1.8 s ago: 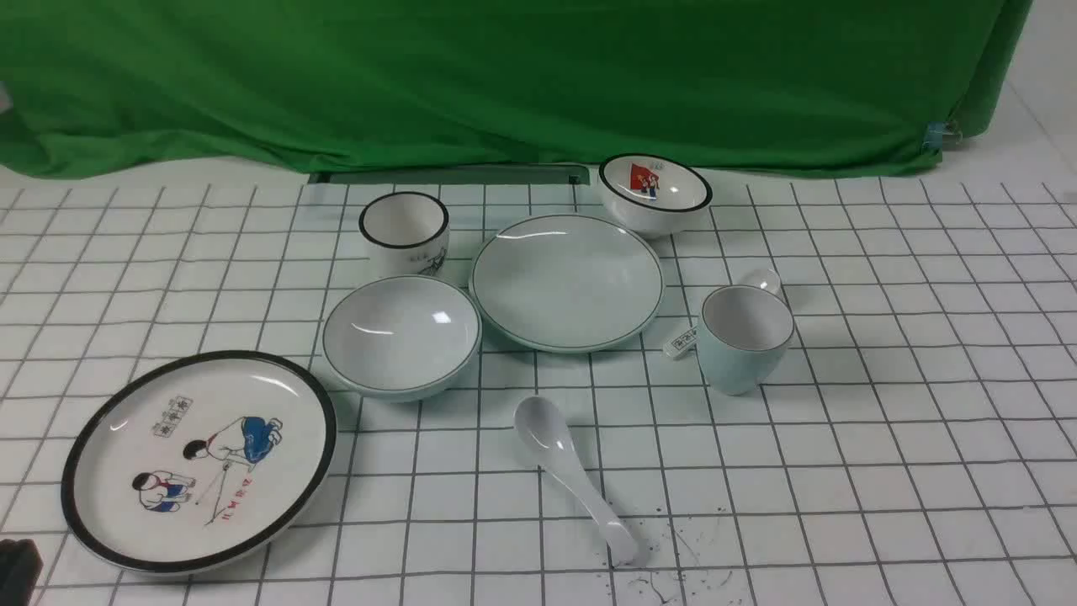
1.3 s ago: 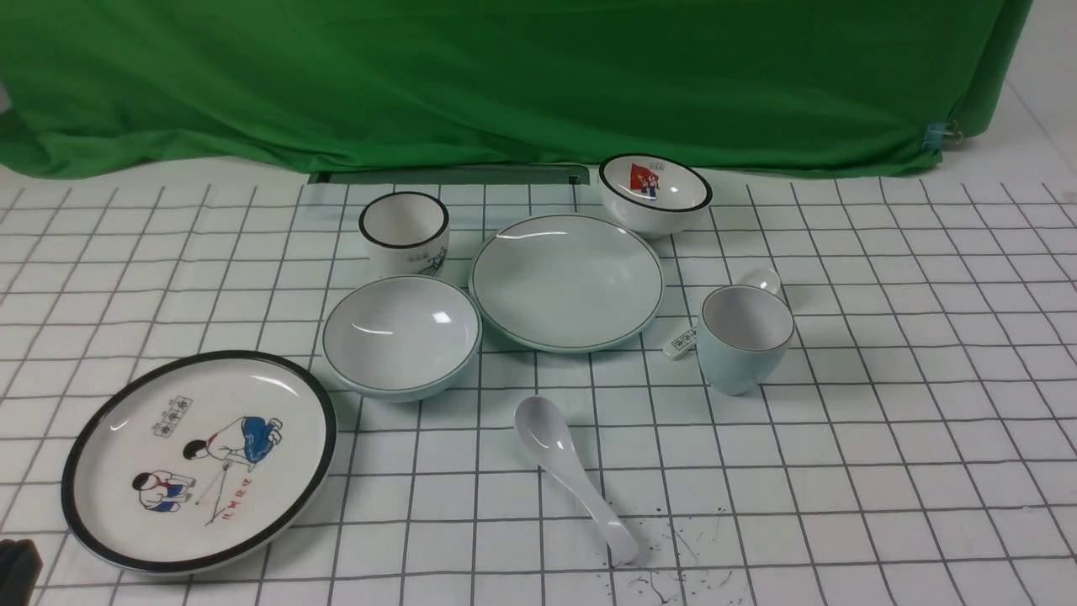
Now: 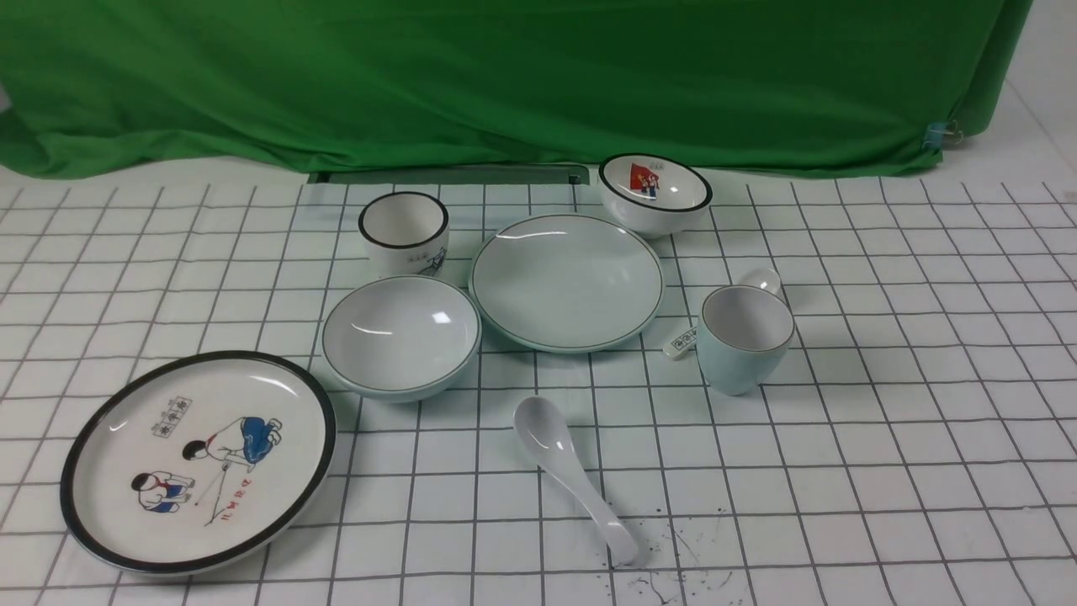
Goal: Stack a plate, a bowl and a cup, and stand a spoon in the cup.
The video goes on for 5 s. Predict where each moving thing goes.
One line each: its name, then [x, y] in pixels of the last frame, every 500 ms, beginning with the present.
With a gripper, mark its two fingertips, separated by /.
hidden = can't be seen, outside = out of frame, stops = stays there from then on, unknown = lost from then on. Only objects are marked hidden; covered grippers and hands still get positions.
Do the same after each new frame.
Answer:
pale blue bowl: [401, 338] [401, 338] [401, 338] [401, 338] [471, 309] [542, 279] [565, 267] stops
pale blue cup: [744, 338] [744, 338] [744, 338] [744, 338] [744, 338] [744, 338] [744, 338] [744, 338] [744, 338] [744, 338] [723, 260]
robot's left gripper: outside outside [219, 299]/[221, 299] [324, 272]/[361, 283] [337, 333]/[372, 342] [431, 307]/[434, 307] [518, 234]/[521, 234] [497, 236]/[529, 241] outside [305, 248]/[305, 248] [321, 341]/[321, 341]
robot's right gripper: outside outside [927, 450]/[929, 450] [870, 472]/[872, 471] [867, 470]/[868, 469] [866, 472]/[868, 471] [865, 471]/[867, 469] [864, 470]/[867, 468] [794, 322]/[853, 294] [763, 322]/[797, 306] [776, 311]/[782, 308]

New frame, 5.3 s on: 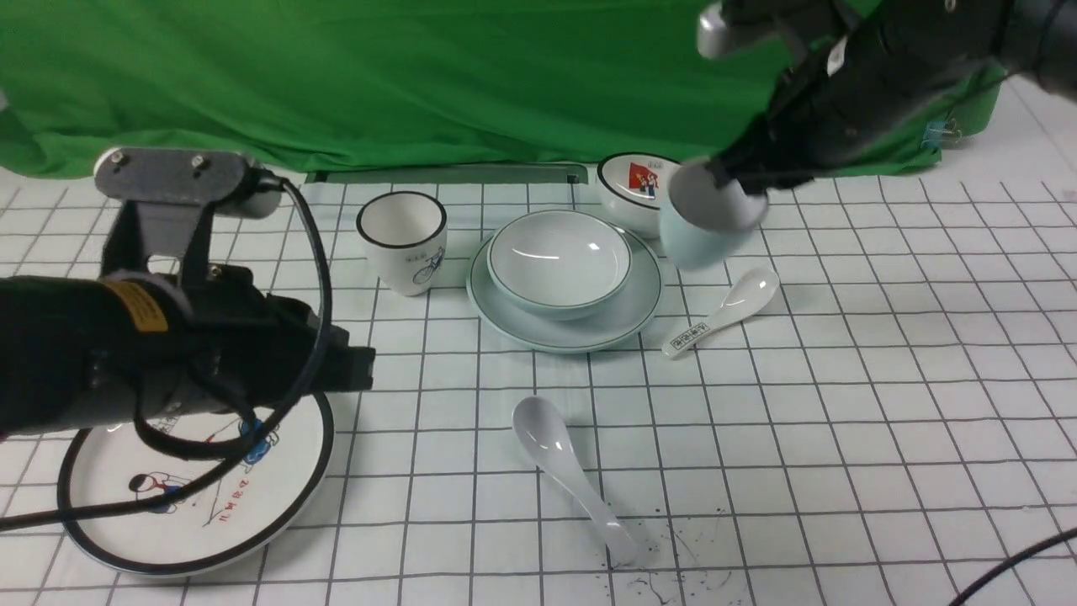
pale blue cup: [710, 214] [559, 224] [564, 246] stops
plain white spoon: [570, 473] [570, 473] [570, 473] [570, 473] [570, 473] [566, 476] [557, 478] [552, 478] [550, 479] [540, 476] [538, 470]
robot's left gripper: [336, 344]/[336, 344] [367, 392]/[368, 392] [387, 394]/[387, 394] [430, 416]/[444, 420] [497, 446]/[547, 458] [553, 465]/[610, 478] [499, 435]/[555, 462] [525, 508]/[585, 535] [537, 504]/[588, 523] [501, 488]/[544, 510] [520, 499]/[567, 522]
robot's right gripper: [740, 181]/[747, 178] [588, 188]/[594, 185] [587, 205]/[605, 196] [609, 158]/[634, 146] [799, 180]/[831, 162] [872, 350]/[904, 330] [846, 325]/[878, 306] stops

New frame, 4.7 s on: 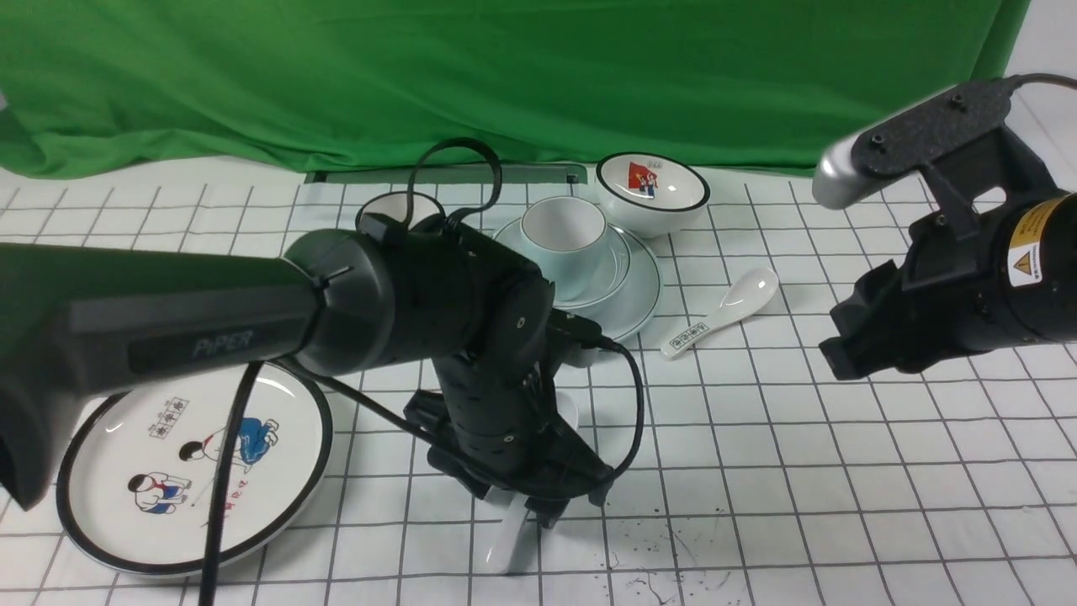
plain white spoon: [533, 473] [542, 468] [538, 459] [524, 484] [539, 511] [573, 399] [545, 280] [521, 194] [541, 385] [547, 510] [538, 510]
robot's left gripper: [495, 490]/[551, 518] [530, 498]/[546, 506] [524, 426]/[528, 428] [503, 523]/[506, 525] [514, 546]/[517, 548] [564, 401]/[568, 401] [563, 151]/[566, 151] [517, 214]/[520, 212] [509, 469]/[512, 470] [532, 553]/[542, 557] [500, 471]/[546, 488]

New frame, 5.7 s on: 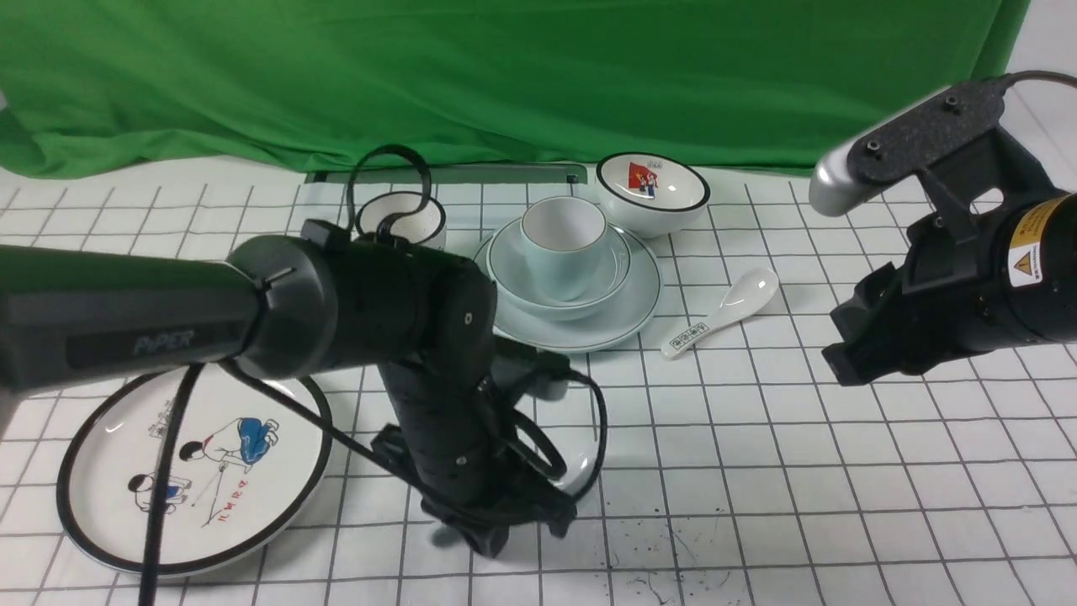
plain white spoon: [525, 488] [536, 469] [535, 463] [528, 465] [517, 376] [514, 224] [570, 95] [590, 197] [587, 211] stops
robot's left gripper: [495, 556]/[497, 556] [463, 413]/[469, 414] [481, 419]/[528, 420] [484, 438]/[549, 443] [479, 429]/[487, 431] [547, 154]/[550, 156] [569, 98]/[572, 100] [592, 185]/[602, 193] [513, 142]/[555, 169] [318, 59]/[318, 59] [186, 365]/[187, 365]
robot's right gripper: [844, 321]/[875, 301] [844, 321]/[875, 301] [842, 318]/[873, 298] [842, 319]/[873, 299] [843, 320]/[874, 300] [843, 320]/[874, 300] [840, 315]/[871, 295] [834, 304]/[864, 282] [915, 313]/[935, 295] outside [973, 468]/[976, 466]

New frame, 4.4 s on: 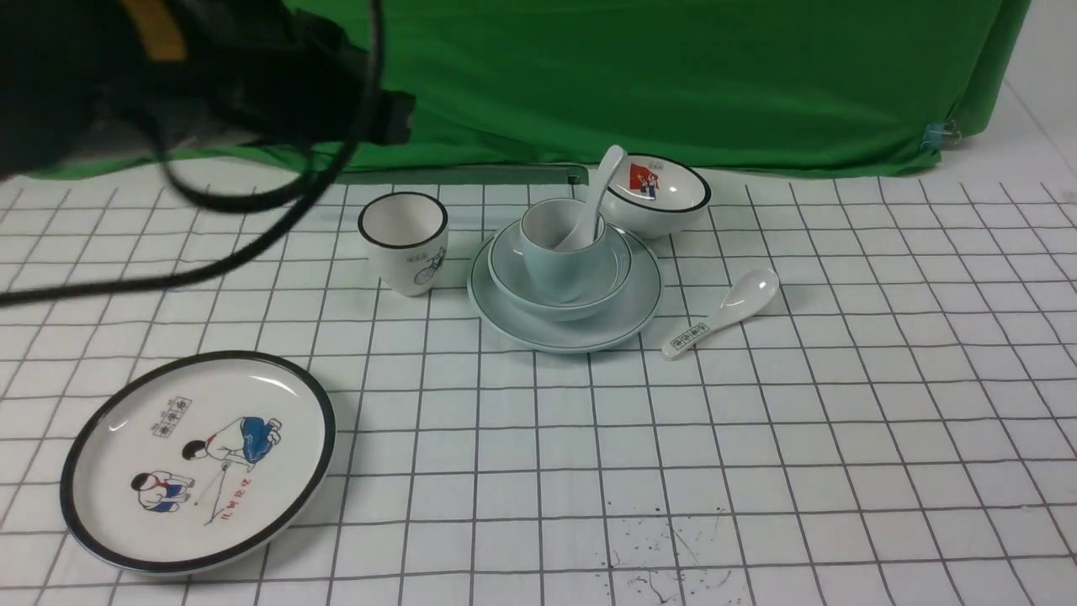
robot's left gripper: [357, 66]/[357, 66] [208, 343]/[208, 343] [130, 352]/[131, 352] [156, 391]/[156, 391] [158, 393]/[159, 393] [162, 394]/[163, 394] [64, 425]/[66, 425] [48, 558]/[49, 558] [26, 555]/[27, 555] stops
robot's right gripper: outside [1003, 437]/[1006, 435] [919, 542]/[923, 538] [998, 573]/[1007, 567] outside outside stops

